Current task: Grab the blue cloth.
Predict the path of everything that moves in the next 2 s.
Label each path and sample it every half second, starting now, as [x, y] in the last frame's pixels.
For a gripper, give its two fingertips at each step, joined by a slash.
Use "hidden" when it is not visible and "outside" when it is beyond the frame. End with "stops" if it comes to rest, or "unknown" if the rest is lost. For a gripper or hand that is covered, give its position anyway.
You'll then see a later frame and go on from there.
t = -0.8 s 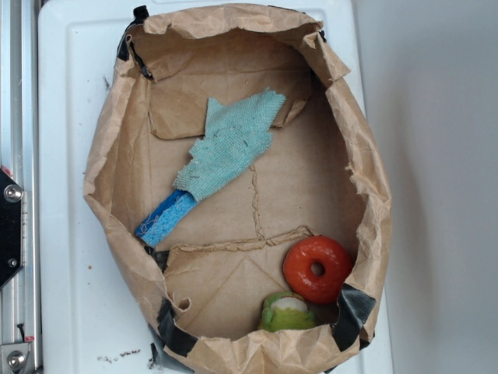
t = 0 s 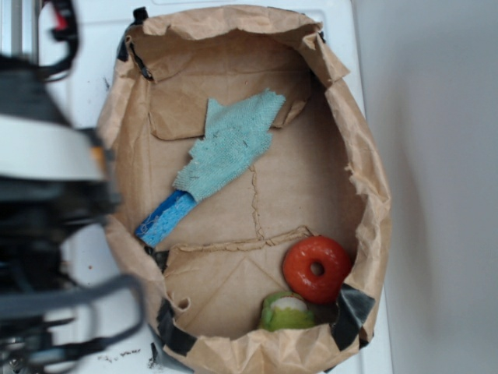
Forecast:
light blue cloth: [229, 143] [229, 143] [229, 143] [217, 137] [210, 134]
blue sponge: [169, 214] [169, 214] [169, 214] [162, 206] [158, 201]
black robot gripper: outside [243, 210]/[251, 117] [245, 203]/[253, 109] [222, 186]/[232, 109] [209, 175]/[219, 109]

